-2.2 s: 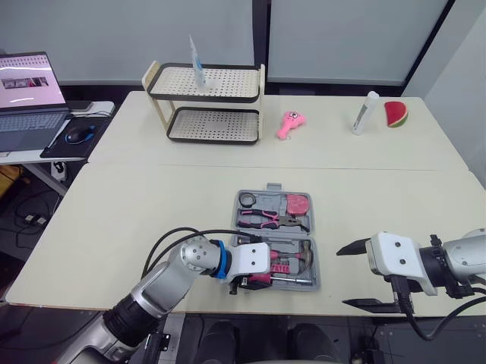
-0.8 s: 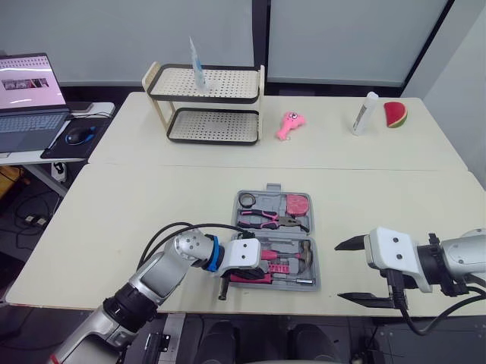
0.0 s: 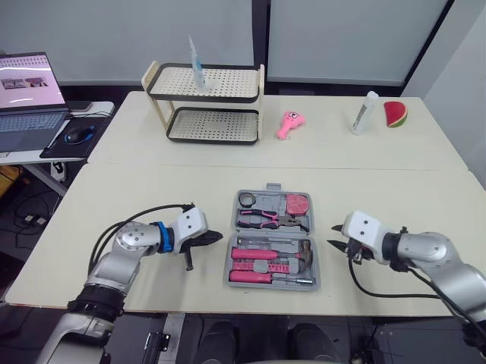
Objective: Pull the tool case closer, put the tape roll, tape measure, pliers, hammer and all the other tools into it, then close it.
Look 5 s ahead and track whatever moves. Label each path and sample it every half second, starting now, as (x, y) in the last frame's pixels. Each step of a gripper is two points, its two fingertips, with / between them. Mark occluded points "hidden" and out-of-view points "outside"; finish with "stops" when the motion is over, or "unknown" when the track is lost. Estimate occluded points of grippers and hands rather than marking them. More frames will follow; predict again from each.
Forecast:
grey tool case: (273, 240) (273, 240) (272, 241) (272, 249) (278, 261) stops
black tape roll: (247, 199) (247, 199) (246, 200) (245, 206) (248, 215) stops
pink tape measure: (297, 204) (297, 204) (296, 205) (296, 211) (301, 220) stops
pink and black pliers: (269, 220) (269, 220) (268, 221) (268, 227) (272, 237) stops
pink-handled hammer: (273, 255) (273, 255) (273, 257) (273, 265) (278, 278) stops
pink-handled screwdriver: (270, 278) (270, 278) (269, 280) (270, 289) (274, 304) stops
pink bit holder: (260, 267) (260, 267) (260, 268) (260, 277) (265, 290) stops
clear tester screwdriver: (264, 241) (264, 241) (264, 243) (264, 250) (269, 262) stops
left gripper: (223, 234)/(222, 237) (229, 232)/(228, 235) (235, 232)/(234, 235) (238, 238)/(237, 241) (242, 249)/(241, 252) (243, 248)/(242, 251) (244, 248)/(243, 251) (247, 255)/(246, 258) (250, 261)/(248, 264) (257, 272)/(256, 275) (270, 287)/(269, 291)
right gripper: (331, 228)/(327, 240) (319, 237)/(317, 239) (312, 235)/(310, 237) (308, 240)/(307, 243) (314, 251)/(313, 253) (315, 251)/(314, 253) (317, 250)/(316, 252) (323, 249)/(322, 251) (329, 247)/(327, 250) (333, 247)/(331, 249) (330, 239)/(326, 243)

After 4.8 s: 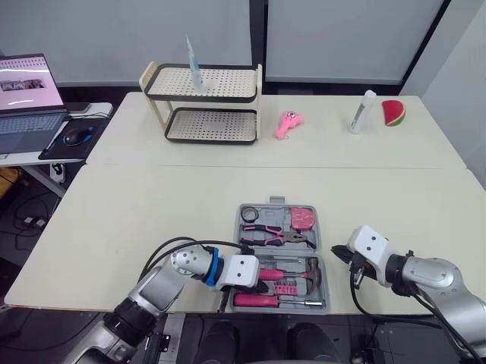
grey tool case: (279, 259) (279, 259) (279, 259) (279, 259) (279, 260) (277, 260) (275, 260) (272, 260) (270, 259) (267, 259) (265, 260)
black tape roll: (250, 214) (250, 214) (250, 214) (250, 214) (248, 216) (245, 216) (242, 216) (239, 217) (235, 217) (228, 216) (224, 220)
pink tape measure: (302, 218) (302, 218) (302, 218) (302, 219) (300, 219) (298, 219) (295, 218) (292, 218) (288, 216) stops
pink and black pliers: (273, 236) (273, 236) (273, 236) (273, 236) (271, 237) (269, 237) (266, 237) (263, 238) (261, 238) (256, 238) (254, 239)
pink-handled hammer: (279, 275) (279, 275) (279, 275) (279, 275) (279, 276) (277, 276) (275, 276) (273, 276) (272, 276) stops
pink bit holder: (267, 289) (267, 289) (267, 289) (267, 289) (266, 289) (264, 290) (262, 290) (260, 291) stops
clear tester screwdriver: (270, 260) (270, 260) (270, 260) (270, 260) (269, 261) (267, 262) (265, 262) (263, 262) (261, 262) (258, 262) (257, 262)
right gripper: (332, 247)/(330, 249) (327, 228)/(318, 233) (322, 218)/(308, 220) (313, 222)/(300, 216) (306, 225)/(293, 216) (301, 226)/(288, 216) (299, 225)/(287, 215) (293, 223)/(281, 214) (289, 220)/(277, 212) (287, 212)/(274, 210) (286, 206)/(270, 218)

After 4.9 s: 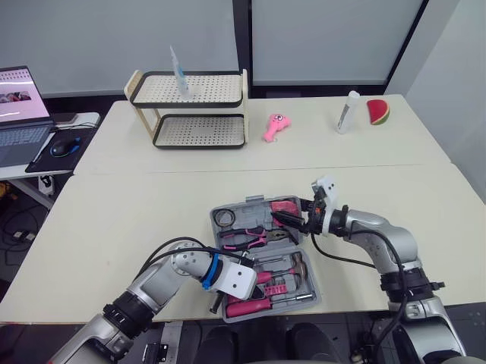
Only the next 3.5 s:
grey tool case: (265, 259) (266, 263) (271, 273) (275, 282) (276, 282) (281, 279) stops
black tape roll: (224, 218) (226, 228) (229, 232) hidden hidden hidden hidden hidden
pink tape measure: (284, 212) (292, 221) (296, 227) hidden hidden hidden hidden hidden
left gripper: (264, 293)/(262, 297) (254, 290)/(252, 294) (222, 288)/(221, 292) (204, 286)/(203, 290) (223, 277)/(222, 281) (233, 270)/(232, 274) (236, 271)/(235, 275) (220, 271)/(220, 275)
right gripper: (286, 207)/(270, 214) (284, 204)/(270, 230) (299, 229)/(293, 264) (325, 264)/(327, 303) (322, 272)/(326, 289) (327, 274)/(330, 286) (331, 276)/(334, 286) (346, 273)/(347, 278)

